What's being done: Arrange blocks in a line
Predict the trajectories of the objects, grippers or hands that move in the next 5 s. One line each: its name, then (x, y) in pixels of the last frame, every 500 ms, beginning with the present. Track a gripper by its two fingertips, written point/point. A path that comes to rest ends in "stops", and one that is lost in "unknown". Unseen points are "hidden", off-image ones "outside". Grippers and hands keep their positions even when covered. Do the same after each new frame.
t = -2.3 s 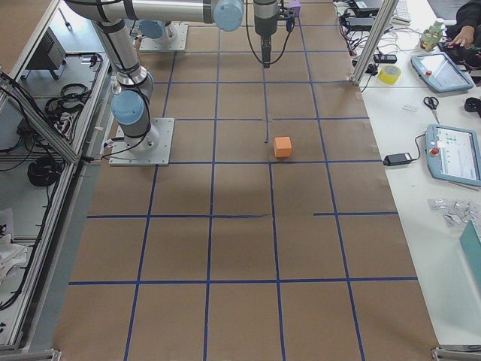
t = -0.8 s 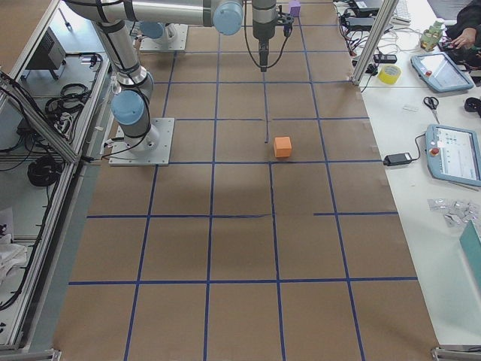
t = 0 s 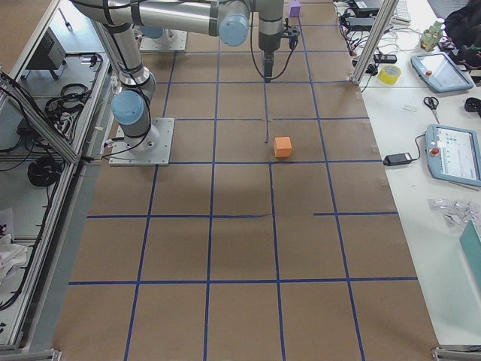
orange block: (283, 147) (283, 147) (283, 147) (283, 147) (283, 147) (283, 147) (287, 131) (290, 114) (285, 86) (282, 71) (280, 71)
left gripper: (268, 83)/(268, 74) (275, 104)/(275, 95) (282, 126)/(281, 115) (290, 148)/(288, 135) (288, 151)/(287, 139) (287, 153)/(285, 141) (290, 137)/(289, 126) (292, 119)/(291, 109) (286, 90)/(285, 81) (281, 74)/(281, 66) (279, 74)/(278, 66)

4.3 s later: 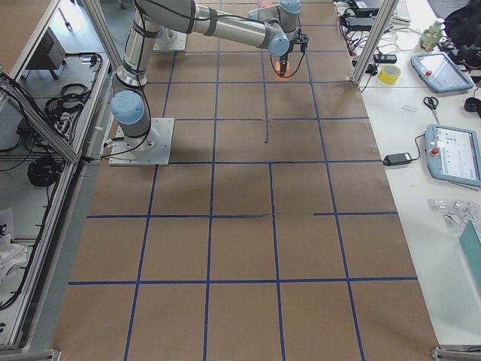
left gripper: (283, 74)/(282, 66) (280, 74)/(279, 66) (278, 74)/(277, 66) (280, 71)/(280, 63) (288, 67)/(287, 58) (290, 70)/(289, 61) (288, 78)/(288, 69) (286, 84)/(286, 75) (279, 76)/(280, 68) (275, 70)/(275, 63) (272, 68)/(272, 61)
right gripper: outside outside outside outside outside outside outside outside (281, 55)/(281, 47) (278, 67)/(278, 60) (278, 68)/(278, 61)

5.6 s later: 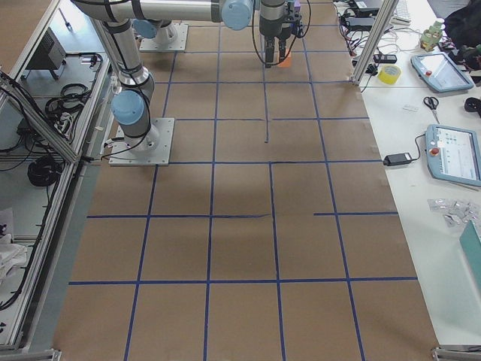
right gripper: (282, 62)/(282, 55) (279, 41)/(279, 35) (277, 22)/(277, 16) outside outside outside outside outside outside outside outside

